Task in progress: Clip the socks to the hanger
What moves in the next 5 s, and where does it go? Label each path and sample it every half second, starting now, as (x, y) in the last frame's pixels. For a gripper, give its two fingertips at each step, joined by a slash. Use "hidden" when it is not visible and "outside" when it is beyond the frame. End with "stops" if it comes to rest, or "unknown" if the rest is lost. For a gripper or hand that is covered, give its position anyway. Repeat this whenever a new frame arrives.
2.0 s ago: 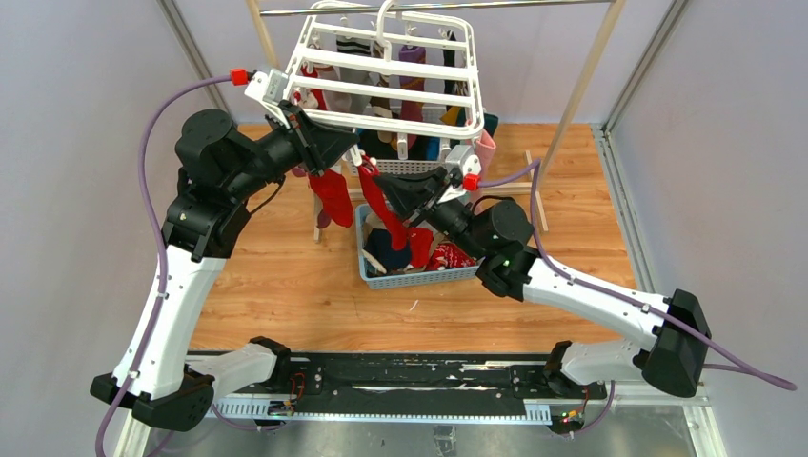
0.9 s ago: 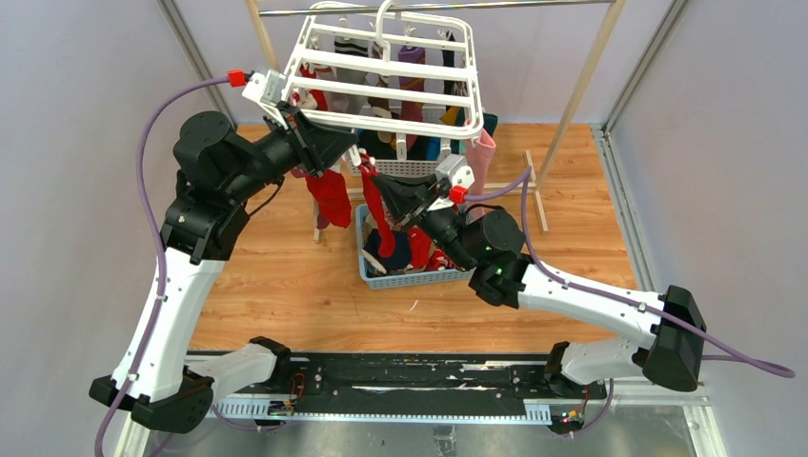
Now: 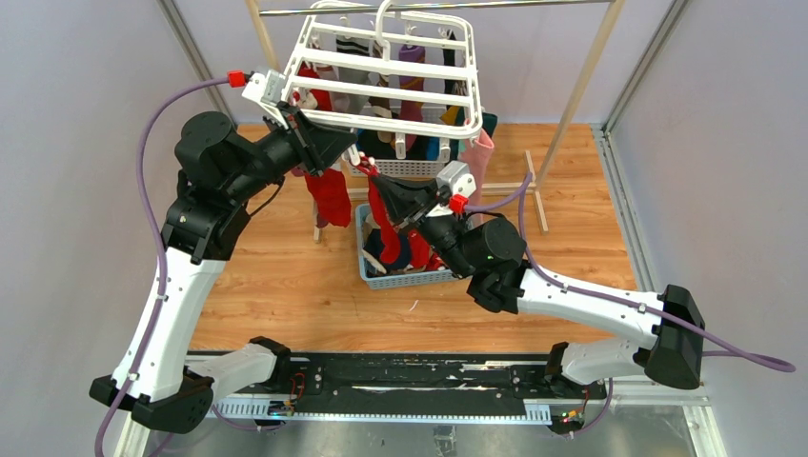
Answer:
red Santa sock: (380, 211) (379, 210) (374, 210) (369, 210) (367, 207) (367, 199) (367, 192) (368, 178) (365, 183) (372, 172) (373, 180)
robot's left gripper: (353, 133)/(355, 134) (352, 133)/(355, 134) (352, 133)/(355, 134) (352, 133)/(355, 134) (347, 132)/(359, 136) (340, 135)/(362, 143) (337, 141)/(360, 151) (335, 144)/(357, 154) (331, 151)/(351, 163) stops
robot's right gripper: (371, 175)/(371, 174) (371, 176)/(372, 175) (359, 173)/(360, 172) (354, 166)/(355, 166) (357, 163)/(358, 163) (359, 173)/(367, 165) (398, 174)/(416, 157) (425, 171)/(439, 158) (394, 164)/(406, 151) (390, 143)/(403, 132) (389, 140)/(395, 136)

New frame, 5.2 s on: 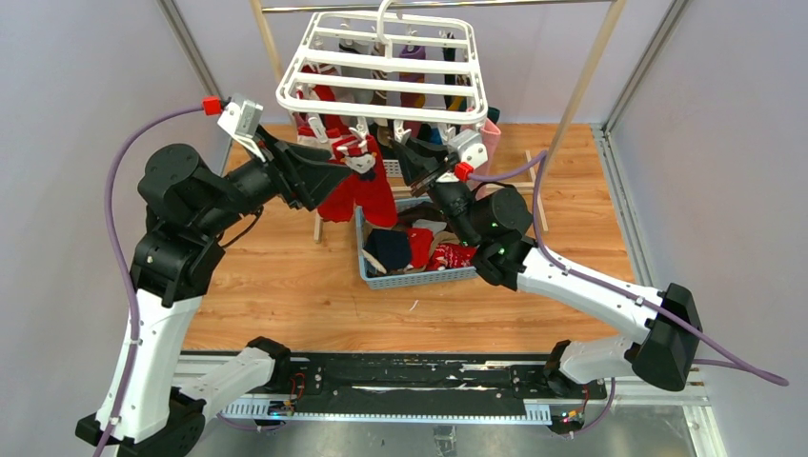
red Santa sock: (372, 184) (370, 173) (354, 179) (348, 176) stops
pink sock: (481, 174) (477, 173) (462, 178) (451, 179) (447, 179) (446, 179) (445, 180) (444, 182) stops
robot's left gripper: (331, 153)/(350, 166) (335, 155)/(355, 171) (344, 142)/(366, 159) (350, 129)/(372, 143) (355, 128)/(371, 139) (357, 130)/(375, 143) (361, 129)/(366, 132) stops
robot's right gripper: (392, 138)/(397, 134) (379, 149)/(384, 145) (359, 151)/(363, 148) (350, 152)/(354, 148) (347, 152)/(352, 149) (347, 154)/(351, 150) (341, 161)/(356, 149) (388, 218)/(404, 202) (372, 266)/(382, 253) (368, 265)/(375, 256) (383, 237)/(384, 237)

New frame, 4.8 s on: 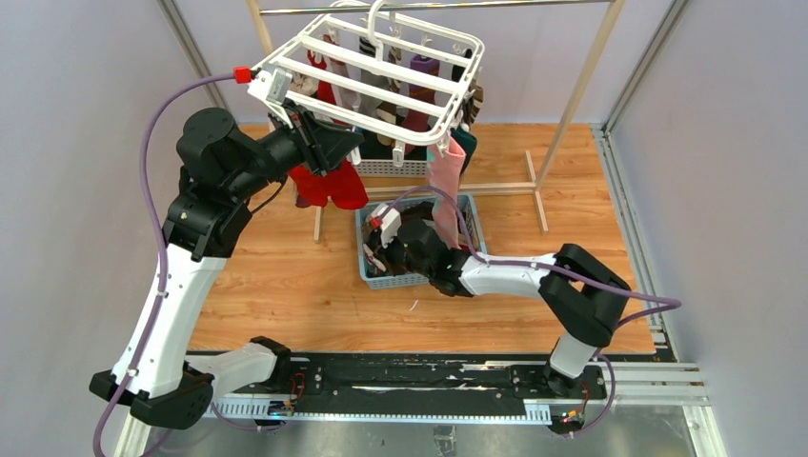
pink sock: (446, 192) (440, 183) (436, 181) (436, 181) (435, 190) (434, 199) (433, 200) (432, 201) (432, 194) (433, 187) (434, 186)
robot's right gripper: (375, 253)/(375, 252) (381, 231)/(382, 231) (383, 267)/(384, 267) (394, 264)/(407, 253) (386, 298)/(391, 272) (382, 297)/(378, 278) (381, 282)/(380, 277) (381, 264)/(381, 263) (391, 230)/(391, 229) (393, 223)/(394, 223) (387, 208)/(388, 208)

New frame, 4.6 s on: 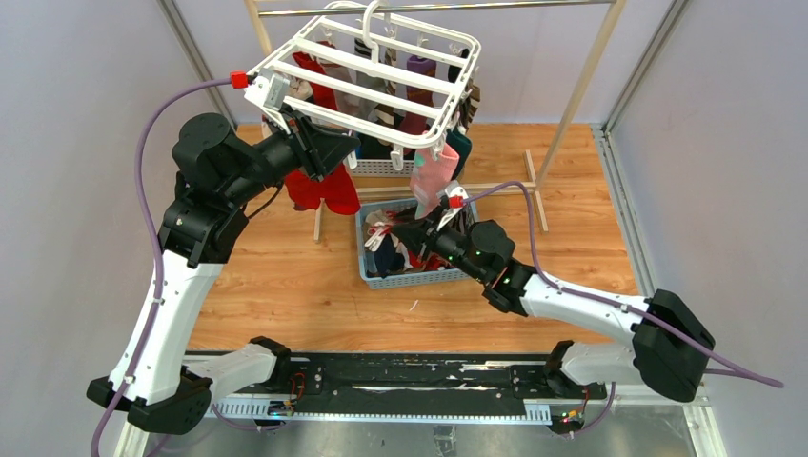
red sock with white cuff: (404, 242) (407, 248) (409, 254) (408, 253) (408, 251) (407, 260) (406, 270) (415, 290) (428, 320) (429, 330) (425, 331)
robot's right gripper: (390, 227)/(391, 227) (385, 204)/(386, 204) (378, 213)/(404, 199) (411, 249)/(434, 238) (419, 252)/(421, 251) (404, 230)/(404, 230) (404, 262)/(405, 262) (431, 267)/(436, 265) (415, 297)/(424, 280) (409, 325)/(414, 304) (413, 322)/(420, 308)

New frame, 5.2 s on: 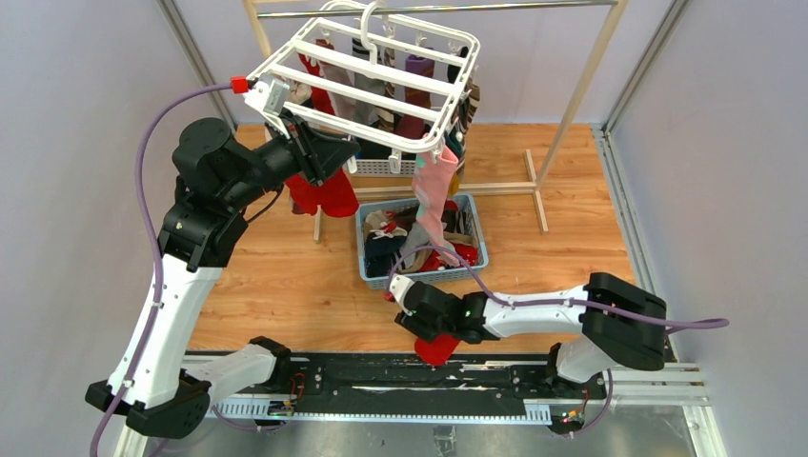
red sock with white cuff: (427, 332) (422, 327) (396, 305) (389, 286) (380, 288) (382, 285) (397, 282) (405, 280) stops
pink sock: (432, 202) (432, 202) (432, 195) (432, 192) stops
robot's right gripper: (415, 327)/(424, 310) (407, 308)/(408, 307) (373, 271)/(373, 270) (385, 248)/(385, 247) (361, 259)/(361, 259) (378, 251)/(379, 251) (405, 242)/(421, 233) (420, 243)/(443, 235) (425, 245)/(441, 244) (422, 237)/(429, 237) (411, 229)/(412, 229)

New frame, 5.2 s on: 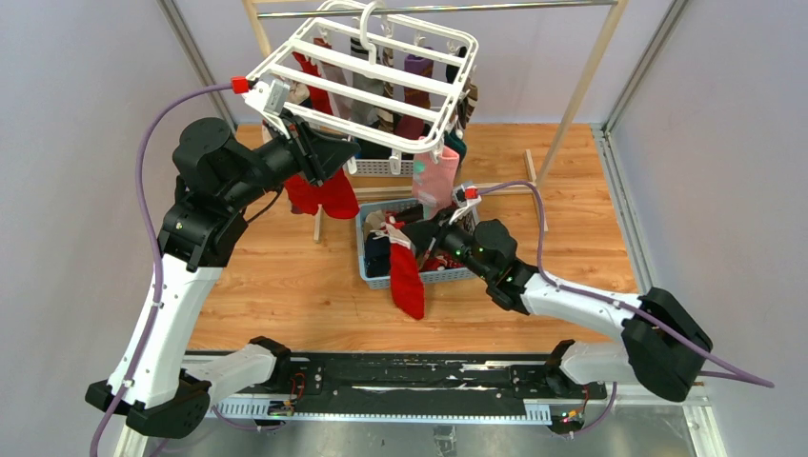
red sock with white cuff: (404, 273) (384, 230) (380, 218) (375, 219) (379, 213) (378, 217) (375, 223) (370, 218) (368, 215) (374, 216) (377, 212)
pink sock: (434, 186) (437, 195) (436, 199) (442, 206) stops
robot's left gripper: (353, 141)/(359, 144) (356, 143)/(361, 145) (360, 145)/(365, 148) (363, 149)/(367, 151) (365, 151)/(369, 154) stops
robot's right gripper: (401, 227)/(401, 227) (385, 200)/(386, 199) (371, 191)/(372, 191) (371, 180)/(372, 179) (374, 174)/(374, 173) (370, 186)/(370, 185) (373, 186)/(373, 185) (374, 182)/(374, 181) (373, 183)/(374, 182) (378, 179)/(379, 178) (381, 174)/(381, 173)

